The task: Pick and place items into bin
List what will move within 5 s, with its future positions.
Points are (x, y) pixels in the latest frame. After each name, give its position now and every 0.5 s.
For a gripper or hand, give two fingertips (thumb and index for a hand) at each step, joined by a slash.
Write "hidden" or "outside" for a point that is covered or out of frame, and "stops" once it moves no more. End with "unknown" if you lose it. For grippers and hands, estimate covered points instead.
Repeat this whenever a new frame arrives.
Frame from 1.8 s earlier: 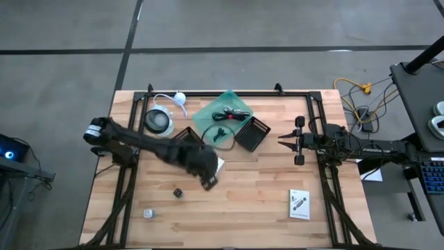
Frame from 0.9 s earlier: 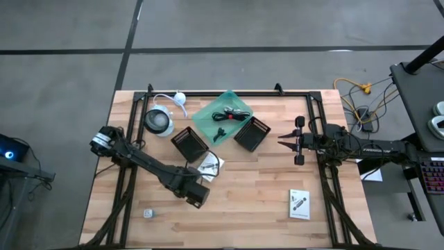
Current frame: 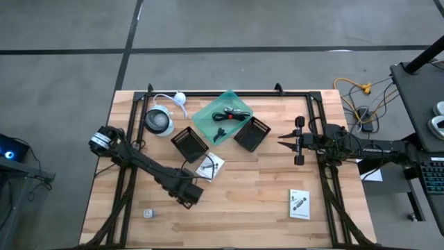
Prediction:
robot's left gripper: (174, 190)/(180, 196) (174, 188)/(180, 195) (178, 186)/(183, 194) (176, 186)/(180, 194) (175, 187)/(178, 192) (176, 182)/(181, 191) (179, 184)/(181, 190) (196, 160)/(198, 166) (193, 149)/(196, 154) (190, 146)/(196, 158) (183, 175)/(193, 184)

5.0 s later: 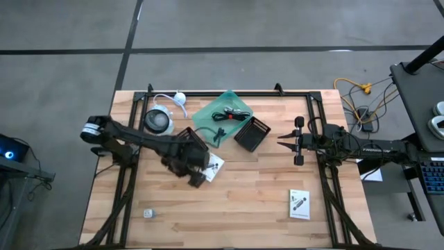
black mat with striped edges: hidden hidden hidden hidden hidden hidden hidden (38, 174) (41, 142) (58, 106) (85, 74)
hand on the right: outside outside outside outside outside outside outside outside outside (14, 48)/(16, 41) (76, 7)/(81, 9)
robot's left gripper: (183, 175)/(193, 184) (162, 207)/(176, 212) (144, 216)/(159, 219) (141, 217)/(156, 221) (142, 215)/(156, 218) (144, 216)/(156, 220) (150, 219)/(155, 222) (182, 195)/(185, 199) (205, 153)/(208, 159) (195, 145)/(198, 150) (197, 142)/(205, 153)

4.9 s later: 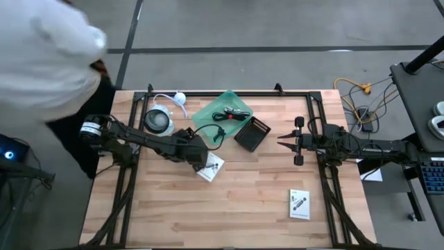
white product box: (210, 167) (210, 167) (210, 167) (210, 167) (210, 167) (211, 167) (213, 169) (224, 169) (243, 147) (250, 134) (253, 133)
black mat with striped edges: (80, 73) (104, 78) (119, 81) (121, 79) (126, 69) (128, 65) stops
hand on the left: outside outside (51, 50)/(50, 55) (46, 70)/(42, 76) outside (80, 53)/(84, 60) (73, 80)/(73, 86) (49, 128)/(45, 133) (49, 170)/(42, 179) outside outside
hand on the right: (64, 2)/(69, 3) (122, 25)/(127, 30) (149, 30)/(155, 35) (131, 26)/(137, 31) (143, 9)/(147, 12) outside outside outside outside outside outside
robot's left gripper: (194, 142)/(201, 154) (213, 141)/(222, 152) (218, 162)/(226, 173) (216, 165)/(225, 175) (215, 168)/(223, 178) (216, 170)/(221, 175) (218, 174)/(218, 174) (230, 176)/(230, 176) (246, 157)/(246, 157) (255, 138)/(255, 138) (256, 137)/(256, 137)

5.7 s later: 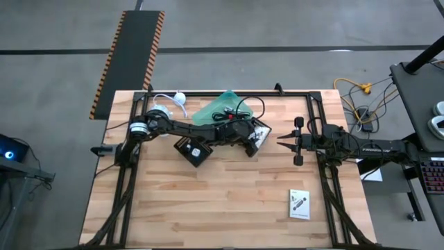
robot's left gripper: (253, 131)/(258, 138) (255, 133)/(260, 143) (243, 158)/(243, 169) (225, 172)/(225, 173) (212, 151)/(212, 152) (199, 151)/(199, 151) (200, 152)/(200, 153) stops
robot's right gripper: (276, 142)/(276, 139) (276, 142)/(276, 139) (278, 154)/(277, 151) (286, 163)/(285, 160) (275, 156)/(274, 153) (276, 166)/(275, 163) (286, 186)/(284, 183) (291, 195)/(286, 188) (292, 196)/(287, 190) (293, 201)/(288, 197) (291, 200)/(287, 197)

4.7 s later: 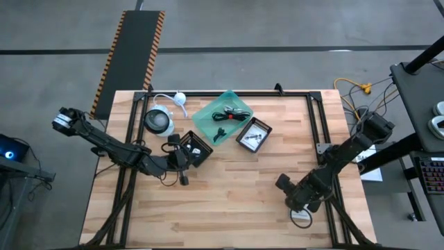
white product box: (300, 204) (300, 204) (294, 209) (281, 187) (269, 165) (256, 142) (256, 137) stops
robot's right gripper: (292, 200)/(287, 196) (291, 200)/(287, 197) (288, 199)/(287, 199) (275, 176)/(275, 176) (264, 155)/(264, 155) (256, 132)/(256, 132) (254, 125)/(254, 125) (254, 128)/(254, 128) (255, 129)/(253, 126) (246, 130)/(246, 129) (267, 143)/(267, 143)

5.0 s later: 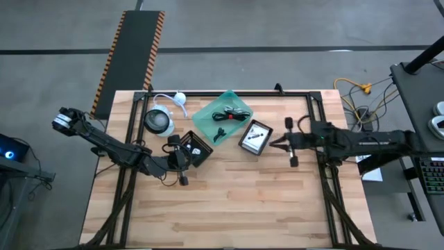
robot's left gripper: (200, 155)/(200, 156) (200, 155)/(200, 156) (196, 156)/(196, 157) (185, 155)/(185, 155) (176, 144)/(176, 144) (175, 153)/(175, 154) stops
robot's right gripper: (267, 143)/(267, 143) (279, 145)/(279, 145) (278, 148)/(278, 148) (278, 149)/(278, 149) (278, 149)/(278, 149) (278, 147)/(278, 147) (279, 145)/(279, 145) stops

